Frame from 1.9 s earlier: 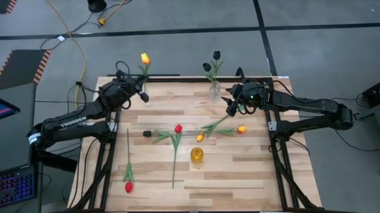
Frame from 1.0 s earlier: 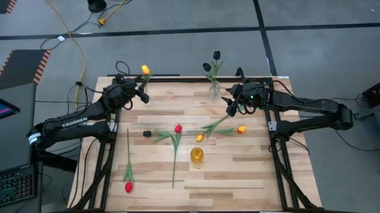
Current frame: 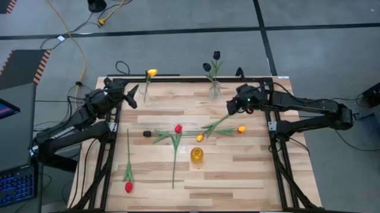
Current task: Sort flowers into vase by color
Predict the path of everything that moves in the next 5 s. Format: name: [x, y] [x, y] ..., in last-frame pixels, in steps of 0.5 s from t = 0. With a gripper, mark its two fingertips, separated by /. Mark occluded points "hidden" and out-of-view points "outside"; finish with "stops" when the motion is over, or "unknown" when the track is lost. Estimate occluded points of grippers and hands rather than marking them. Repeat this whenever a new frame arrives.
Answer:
yellow tulip: [218, 131] [218, 131] [218, 131] [219, 131] [219, 131] [216, 127] [212, 121] [202, 111] [192, 109] [190, 114] [188, 120]
robot's left gripper: [132, 79]/[138, 85] [136, 84]/[142, 90] [136, 86]/[142, 92] [136, 86]/[142, 92] [136, 86]/[142, 92] [141, 91]/[145, 98] [145, 96]/[147, 104] [158, 105]/[158, 113] [170, 109]/[170, 117] [177, 112]/[177, 118] [188, 119]/[188, 125]
robot's right gripper: [227, 102]/[233, 99] [223, 119]/[227, 112] [218, 131]/[221, 124] [218, 133]/[219, 128] [219, 132]/[219, 130] [222, 131]/[222, 129] [215, 119]/[215, 118] [205, 110]/[204, 109] [194, 108]/[194, 107] [189, 115]/[188, 114] [188, 119]/[188, 119]

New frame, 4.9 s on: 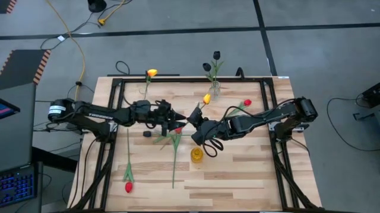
yellow tulip: [188, 120] [188, 121] [188, 118] [189, 117] [188, 106] [175, 87] [154, 77] [148, 72] [142, 67] stops
robot's left gripper: [187, 119]/[186, 124] [189, 121]/[189, 125] [189, 123]/[189, 123] [189, 123]/[189, 123] [188, 113]/[188, 113] [174, 91]/[174, 91] [150, 82]/[150, 82] [141, 79]/[141, 79] [139, 70]/[139, 70] [145, 68]/[145, 68] [146, 68]/[146, 68]
robot's right gripper: [188, 119]/[188, 118] [188, 120]/[188, 119] [189, 119]/[188, 119] [189, 121]/[187, 117] [190, 117]/[189, 112] [201, 115]/[201, 108] [205, 111]/[205, 104] [198, 104]/[199, 98] stops

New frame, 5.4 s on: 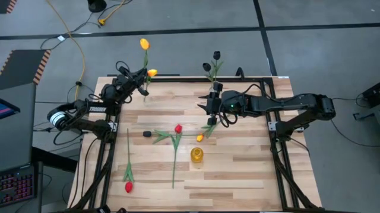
yellow tulip: [145, 64] [145, 70] [144, 75] stops
robot's left gripper: [147, 68]/[147, 68] [146, 68]/[148, 70] [145, 67]/[147, 69] [139, 66]/[141, 68] [137, 78]/[139, 81] [146, 92]/[146, 96] [148, 97]/[149, 100] [150, 101]/[150, 104] [151, 103]/[151, 106] stops
robot's right gripper: [198, 104]/[199, 97] [198, 104]/[199, 97] [198, 104]/[199, 97] [198, 104]/[200, 97] [216, 105]/[217, 98] [221, 109]/[225, 105] [229, 109]/[235, 108] [231, 113]/[236, 112] [232, 112]/[238, 112] [234, 111]/[239, 112] [235, 110]/[240, 111]

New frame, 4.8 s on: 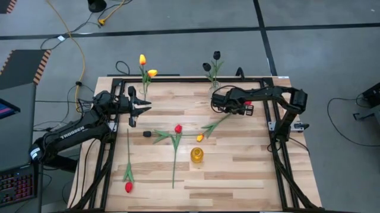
red tulip: [229, 115] [229, 115] [230, 116] [229, 116] [229, 116] [229, 116] [229, 116] [229, 116] [230, 119] [237, 126] [238, 120]
robot's right gripper: [235, 110]/[240, 111] [236, 112]/[241, 112] [235, 115]/[241, 116] [236, 119]/[242, 119] [234, 115]/[239, 117] [233, 113]/[238, 116] [232, 113]/[236, 116] [233, 114]/[237, 118] [233, 118]/[236, 120] [239, 123]/[240, 124] [241, 116]/[242, 116]

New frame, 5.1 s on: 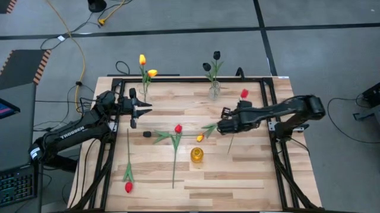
red tulip: [237, 118] [225, 109] [214, 113] [198, 119] [189, 127] [187, 132] [186, 133] [184, 134] [183, 137] [183, 138] [185, 141]
robot's right gripper: [240, 113]/[240, 113] [227, 103]/[227, 103] [215, 113]/[215, 112] [197, 116]/[198, 115] [186, 127]/[187, 126] [187, 133]/[188, 132] [186, 130]/[187, 129] [183, 134]/[183, 133] [184, 137]/[184, 136] stops

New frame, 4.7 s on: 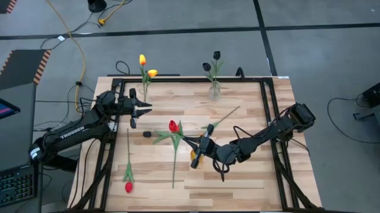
red tulip: [183, 138] [186, 142] [188, 145] stops
robot's right gripper: [184, 138]/[184, 137] [183, 140]/[185, 135] [188, 145]/[191, 138] [213, 131]/[216, 126] [219, 125]/[221, 120] [220, 124]/[221, 120] [217, 124]/[218, 120] [218, 124]/[218, 120] [218, 125]/[218, 122] [219, 124]/[219, 124] [222, 124]/[222, 124]

